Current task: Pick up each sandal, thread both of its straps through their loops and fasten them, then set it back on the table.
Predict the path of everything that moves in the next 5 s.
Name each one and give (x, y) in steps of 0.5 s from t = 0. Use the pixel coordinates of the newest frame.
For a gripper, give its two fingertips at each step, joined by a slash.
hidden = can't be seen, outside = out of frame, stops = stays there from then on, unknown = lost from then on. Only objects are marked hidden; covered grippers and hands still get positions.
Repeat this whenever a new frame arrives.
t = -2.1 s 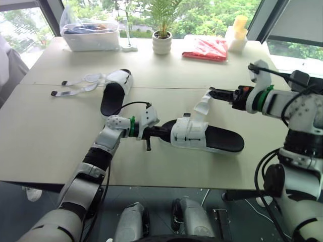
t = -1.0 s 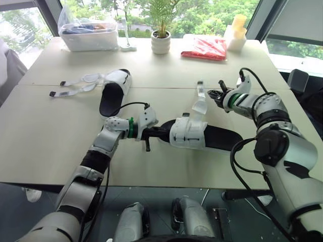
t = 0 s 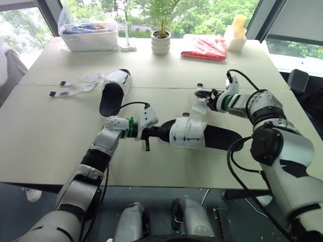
right gripper: (194, 93)/(203, 101) (197, 87)/(200, 91) (195, 115)/(198, 118) (196, 116)/(199, 120) (212, 106)/(207, 118) (205, 133)/(196, 143) (192, 146)/(185, 151) (189, 138)/(186, 141) (189, 125)/(188, 127) (191, 124)/(191, 126) (195, 126)/(194, 128)

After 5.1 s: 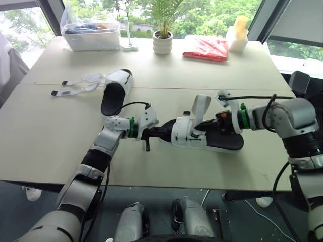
white sandal with black sole: (201, 133) (201, 133) (202, 134) (203, 135) (203, 137) (204, 139) (204, 140) (204, 135) (204, 134) (205, 137) (207, 136)
right gripper: (195, 126)/(195, 128) (193, 126)/(193, 128) (191, 127)/(190, 129) (191, 127)/(189, 130) (197, 128)/(192, 136) (203, 130)/(195, 141) (199, 142)/(189, 151) (191, 145)/(186, 148) (192, 164)/(191, 167) (195, 168)/(194, 170) (195, 137)/(194, 139)

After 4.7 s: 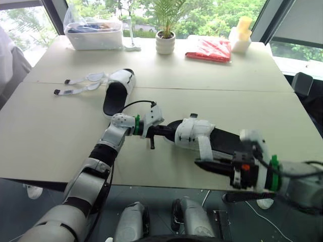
white sandal with black sole: (206, 138) (208, 135) (207, 133) (206, 133) (206, 132) (205, 132) (205, 133) (204, 133) (203, 133) (208, 127) (218, 119)
left gripper: (175, 131)/(173, 137) (176, 131)/(174, 137) (176, 131)/(174, 137) (176, 131)/(174, 137) (176, 131)/(174, 137) (176, 131)/(174, 137) (174, 127)/(173, 135) (172, 120)/(172, 131) (169, 114)/(171, 128) (165, 108)/(168, 125) (160, 103)/(164, 123)
right gripper: (196, 160)/(194, 162) (195, 122)/(193, 124) (202, 108)/(194, 113) (200, 106)/(195, 110) (197, 101)/(196, 103) (199, 106)/(198, 109) (203, 115)/(201, 120) (207, 120)/(204, 126) (210, 124)/(206, 133) (212, 118)/(209, 126) (213, 104)/(211, 110)

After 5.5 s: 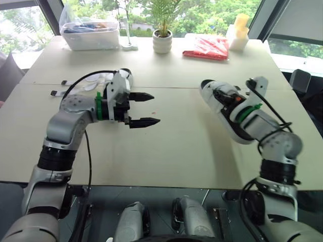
white sandal with black sole: (227, 110) (234, 111) (235, 113) (237, 114) (237, 114) (234, 112) (233, 111) (235, 112) (237, 113) stops
white sandal with black sole: (114, 92) (114, 92) (117, 91) (120, 90) (122, 92) (131, 107) (138, 145) (142, 141) (147, 136) (150, 133) (150, 133)
left gripper: (154, 97)/(160, 120) (154, 94)/(162, 116) (148, 93)/(147, 103) (142, 91)/(133, 90) (139, 89)/(132, 90) (142, 106)/(137, 109) (139, 155)/(136, 153) (137, 143)/(136, 147) (135, 131)/(136, 141) (138, 116)/(137, 130) (149, 98)/(138, 108)
right gripper: (215, 90)/(213, 94) (222, 97)/(217, 101) (211, 95)/(201, 106) (200, 93)/(185, 111) (201, 100)/(184, 119) (205, 118)/(191, 138) (202, 138)/(193, 163) (201, 135)/(192, 160) (199, 131)/(192, 157) (199, 128)/(191, 153) (200, 125)/(189, 148)

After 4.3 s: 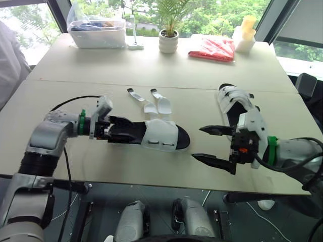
left gripper: (134, 124)/(136, 138) (145, 106)/(137, 117) (148, 95)/(140, 104) (146, 92)/(142, 98) (161, 85)/(159, 88) (163, 106)/(163, 109) (159, 120)/(159, 123) (146, 116)/(148, 129) (154, 128)/(155, 134) (176, 137)/(175, 141) (177, 139)/(176, 142)
right gripper: (199, 129)/(191, 155) (200, 126)/(190, 150) (201, 123)/(190, 147) (202, 119)/(189, 142) (203, 119)/(190, 141) (188, 128)/(186, 141) (179, 136)/(181, 142) (177, 137)/(179, 143) stops

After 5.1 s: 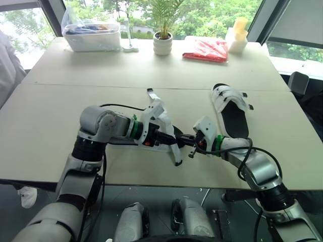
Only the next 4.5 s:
left gripper: (177, 140)/(176, 142) (168, 132)/(167, 134) (159, 124)/(158, 126) (150, 116)/(149, 118) (153, 113)/(152, 115) (154, 119)/(153, 122) (152, 111)/(151, 113) (156, 123)/(155, 126) (155, 121)/(154, 123) (154, 119)/(153, 121)

